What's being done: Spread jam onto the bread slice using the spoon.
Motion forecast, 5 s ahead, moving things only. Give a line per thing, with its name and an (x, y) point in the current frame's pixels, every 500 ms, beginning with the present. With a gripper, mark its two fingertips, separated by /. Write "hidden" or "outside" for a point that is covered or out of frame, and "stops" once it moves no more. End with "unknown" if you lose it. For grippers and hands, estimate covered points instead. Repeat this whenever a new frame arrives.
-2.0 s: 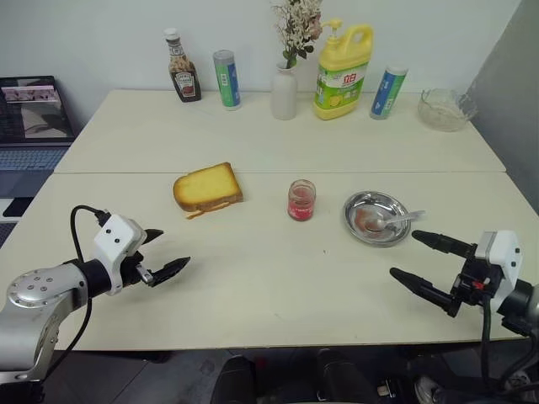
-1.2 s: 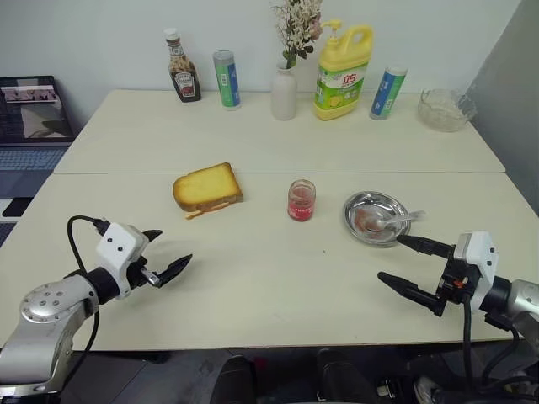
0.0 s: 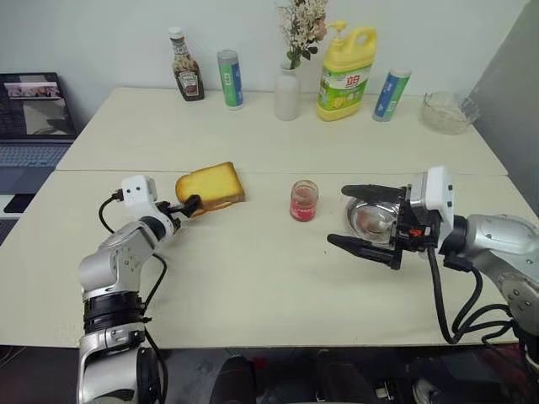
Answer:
toasted bread slice: (209, 188) (212, 187) (222, 192) (267, 243) (279, 275) stops
metal spoon: (392, 221) (392, 221) (392, 221) (392, 221) (392, 221) (392, 221) (392, 221) (392, 221) (392, 218) (388, 204) (385, 191)
left gripper: (199, 197)/(170, 205) (195, 191)/(186, 202) (200, 191)/(197, 200) (239, 233)/(236, 238) (253, 264)/(244, 264) (254, 256)/(236, 239) (263, 238)/(245, 197) (292, 262)/(288, 211) (296, 264)/(292, 214) (282, 255)/(272, 210) (269, 245)/(252, 206)
right gripper: (327, 238)/(341, 190) (323, 242)/(337, 195) (326, 246)/(338, 199) (350, 276)/(357, 229) (353, 297)/(356, 247) (362, 275)/(373, 231) (392, 221)/(420, 200) (426, 208)/(450, 220) (412, 197)/(417, 208) (407, 179)/(411, 190) (402, 161)/(405, 171)

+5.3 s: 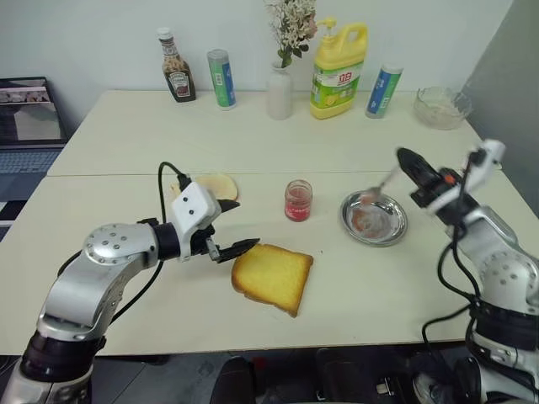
metal spoon: (382, 183) (342, 176) (316, 184) (299, 189) (299, 189) (304, 187) (308, 180) (310, 175) (313, 171) (313, 171) (309, 163)
right gripper: (399, 150)/(401, 160) (345, 147)/(348, 152) (308, 163)/(312, 163) (286, 174)/(291, 170) (290, 172)/(294, 172) (302, 165)/(306, 170) (312, 153)/(315, 160) (320, 146)/(323, 155) (328, 139)/(331, 151) (329, 138)/(332, 150) (325, 127)/(329, 140)

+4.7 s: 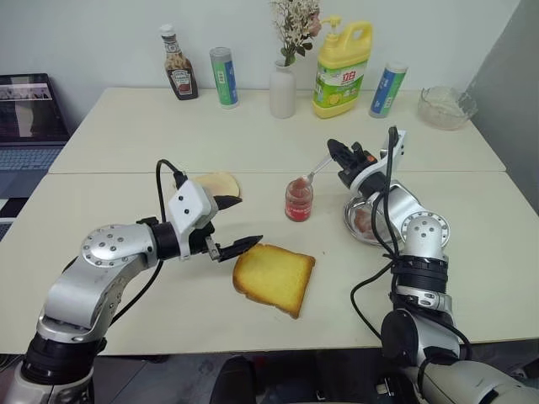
metal spoon: (312, 173) (295, 191) (269, 231) (262, 231) (268, 235) (271, 243) (263, 242) (288, 255) (283, 256) (269, 258) (291, 267)
left gripper: (263, 236)/(243, 199) (250, 261)/(232, 222) (239, 298)/(221, 257) (235, 296)/(217, 255) (235, 293)/(216, 252) (234, 290)/(217, 248) (234, 291)/(217, 250) (237, 293)/(221, 251) (236, 296)/(220, 254) (236, 300)/(219, 258) (238, 303)/(222, 260)
right gripper: (328, 141)/(332, 152) (300, 155)/(305, 163) (253, 199)/(259, 198) (246, 203)/(251, 200) (261, 201)/(265, 203) (272, 209)/(276, 215) (261, 208)/(266, 214) (289, 222)/(293, 228) (283, 222)/(287, 228) (267, 223)/(272, 230) (289, 231)/(294, 238)

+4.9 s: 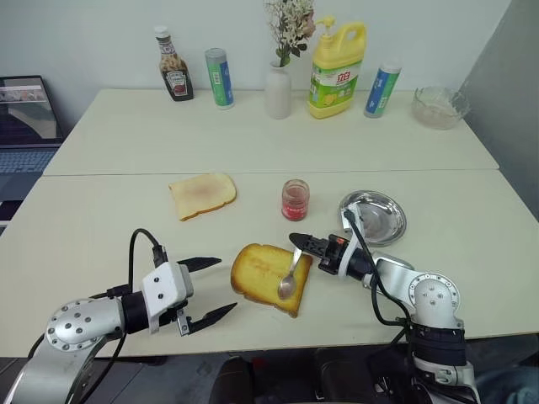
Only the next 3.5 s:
metal spoon: (291, 272) (288, 247) (303, 261) (299, 239) (332, 228) (391, 208) (404, 210) (404, 215)
left gripper: (237, 303)/(221, 260) (239, 302)/(224, 259) (240, 303)/(225, 260) (243, 296)/(226, 255) (267, 279)/(253, 236) (303, 253)/(293, 207) (318, 248)/(308, 200) (320, 247)/(309, 200)
right gripper: (289, 236)/(294, 242) (291, 215)/(296, 222) (304, 227)/(309, 234) (302, 203)/(306, 210) (339, 194)/(343, 202) (410, 179)/(412, 190) (417, 185)/(426, 196) (406, 191)/(428, 200)

